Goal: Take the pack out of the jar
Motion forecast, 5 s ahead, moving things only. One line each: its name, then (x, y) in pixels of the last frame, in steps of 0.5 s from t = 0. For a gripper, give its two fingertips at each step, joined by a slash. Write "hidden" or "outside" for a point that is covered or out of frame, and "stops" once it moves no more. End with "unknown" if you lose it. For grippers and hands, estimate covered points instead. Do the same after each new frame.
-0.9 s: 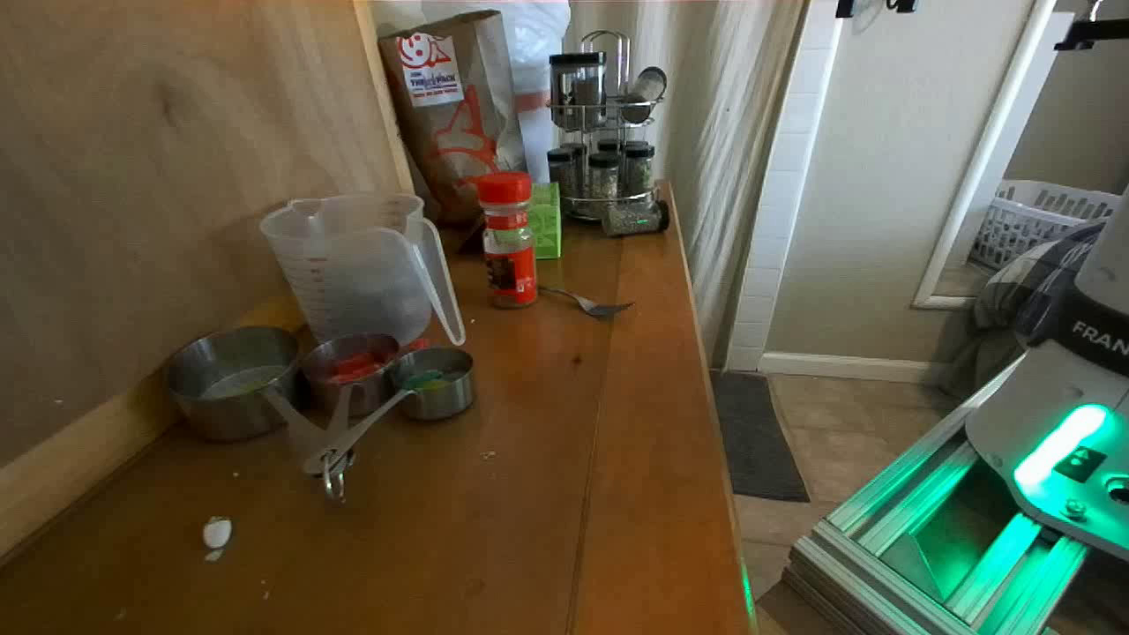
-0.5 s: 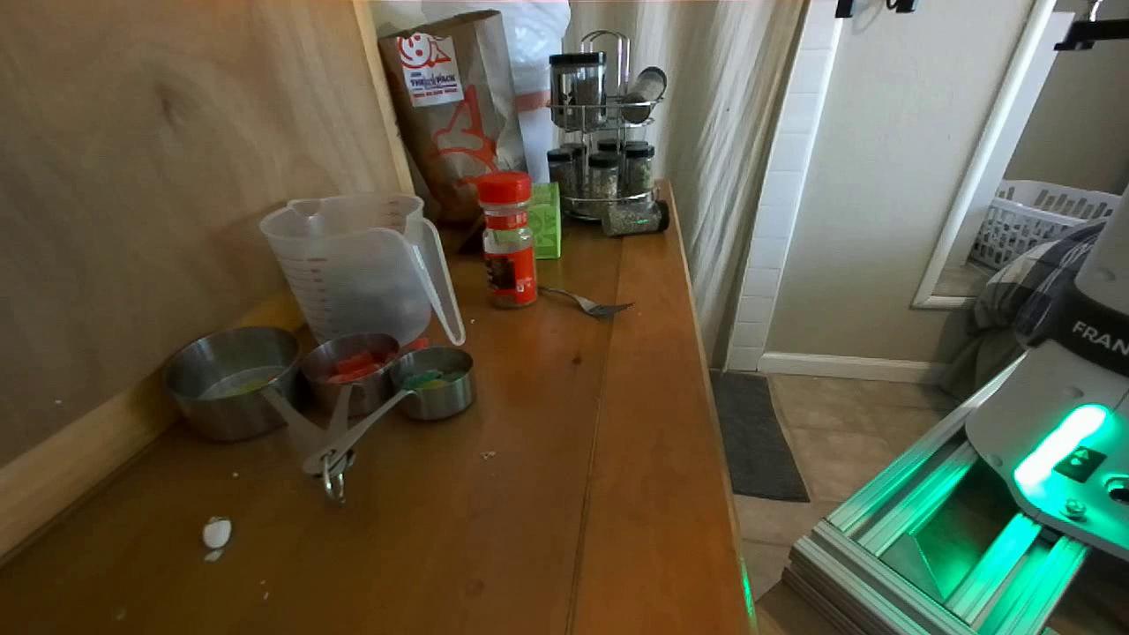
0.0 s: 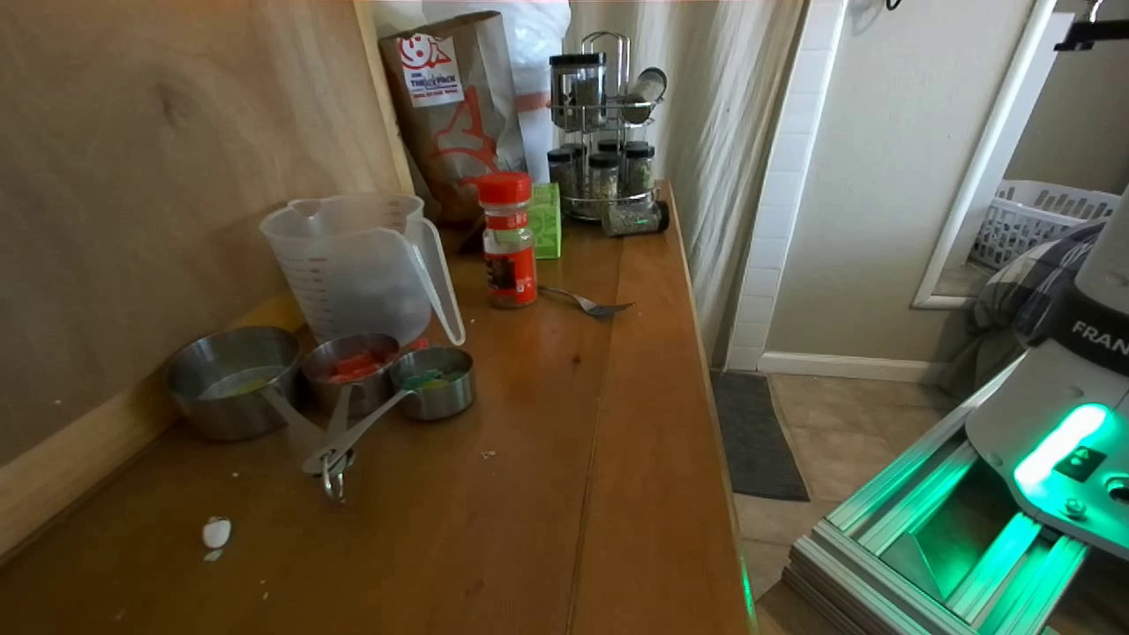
robot gripper: outside outside outside outside outside outside (358, 47)/(402, 59) (348, 128)/(399, 124) (307, 161)/(376, 153) (308, 225)/(374, 212) (325, 274)/(380, 257)

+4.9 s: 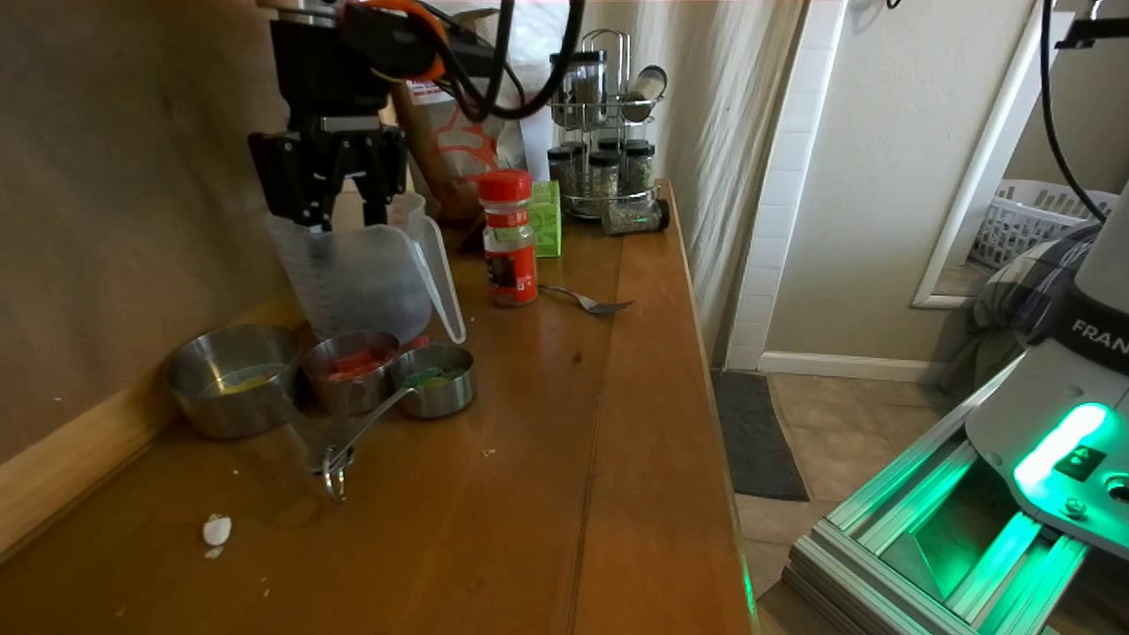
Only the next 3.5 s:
brown snack pack: hidden hidden hidden hidden (327, 211) (368, 168) (408, 126) (436, 97)
translucent plastic measuring jug: (360, 273) (358, 275) (351, 281) (342, 286) (332, 289) stops
robot gripper: (321, 263)/(378, 247) (334, 304)/(387, 285) (346, 311)/(376, 299) (347, 297)/(358, 291) (321, 216)/(332, 211) (363, 168)/(374, 163) (404, 120)/(415, 115) (432, 88)/(443, 83)

